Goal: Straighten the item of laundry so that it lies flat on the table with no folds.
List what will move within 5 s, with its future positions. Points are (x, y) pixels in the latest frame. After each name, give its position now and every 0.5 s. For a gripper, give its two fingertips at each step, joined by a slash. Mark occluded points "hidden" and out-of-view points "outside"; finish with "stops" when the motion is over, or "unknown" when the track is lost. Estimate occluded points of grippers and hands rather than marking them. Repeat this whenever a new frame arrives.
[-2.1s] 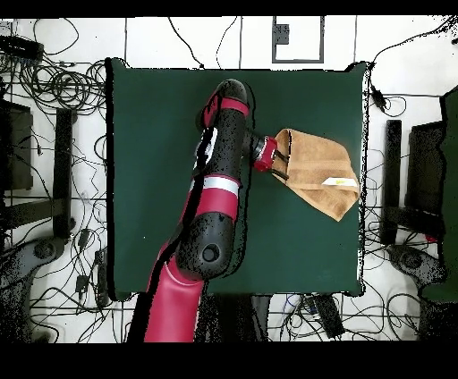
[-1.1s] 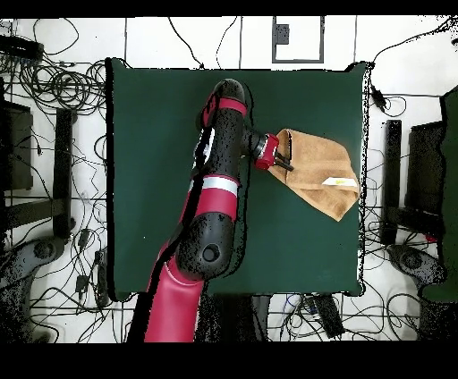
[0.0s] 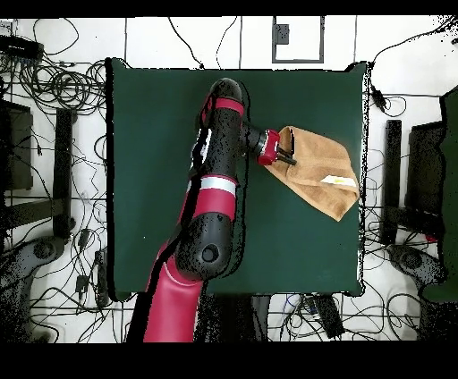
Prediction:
gripper: (298, 160)/(298, 160) (301, 153)/(301, 153) (302, 148)/(302, 148) (309, 147)/(309, 147) (314, 143)/(314, 143) (321, 141)/(321, 141) (322, 141)/(322, 141) (323, 141)/(323, 141) (324, 138)/(324, 138) (325, 131)/(325, 131) (326, 126)/(326, 126)

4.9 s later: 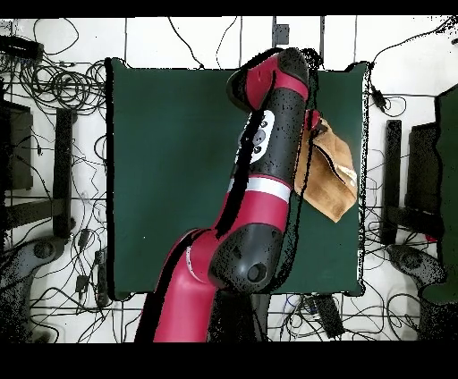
tan towel: (318, 164) (320, 163) (321, 160) (322, 158) (322, 155) (323, 151) (327, 146) (333, 142) (336, 139) stops
gripper: (326, 126)/(326, 126) (331, 121)/(331, 121) (338, 115)/(338, 115) (339, 109)/(339, 109) (341, 105)/(341, 105) (346, 101)/(346, 101) (353, 99)/(353, 99) (370, 97)/(370, 97) (374, 97)/(374, 97) (363, 98)/(375, 99) (361, 97)/(374, 98)

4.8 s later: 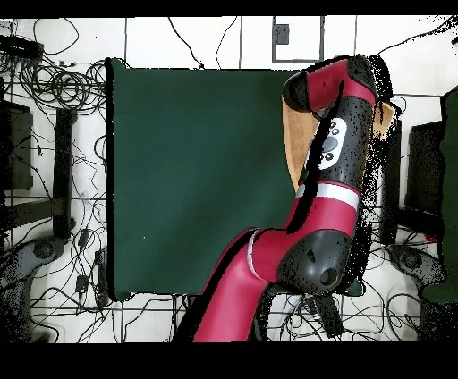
gripper: (362, 98)/(375, 99) (358, 96)/(371, 96) (328, 89)/(340, 88) (303, 91)/(314, 90) (304, 93)/(315, 92) (313, 99)/(324, 99) (306, 111)/(306, 111) (301, 123)/(301, 123) (301, 117)/(301, 117) (302, 105)/(302, 105) (303, 104)/(303, 104)

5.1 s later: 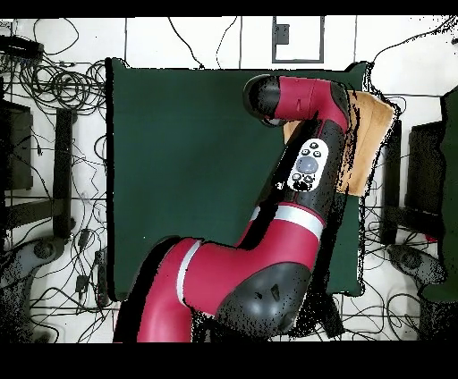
tan towel: (336, 139) (336, 139) (336, 139) (336, 139) (335, 139) (330, 136) (318, 126) (312, 119) stops
gripper: (303, 104)/(303, 104) (303, 105)/(303, 105) (297, 112)/(297, 112) (296, 121)/(296, 121) (295, 121)/(295, 121) (291, 118)/(291, 118) (279, 89)/(279, 89) (273, 75)/(273, 75) (263, 77)/(263, 77) (238, 85)/(238, 85) (244, 88)/(244, 88)

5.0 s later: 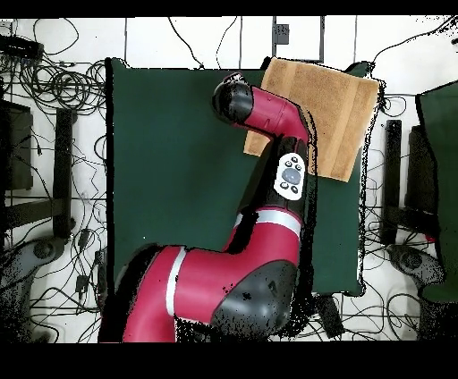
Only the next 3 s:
gripper: (246, 91)/(246, 91) (256, 102)/(256, 102) (270, 118)/(270, 118) (285, 124)/(285, 124) (295, 131)/(295, 131) (296, 136)/(296, 136) (298, 139)/(298, 139)

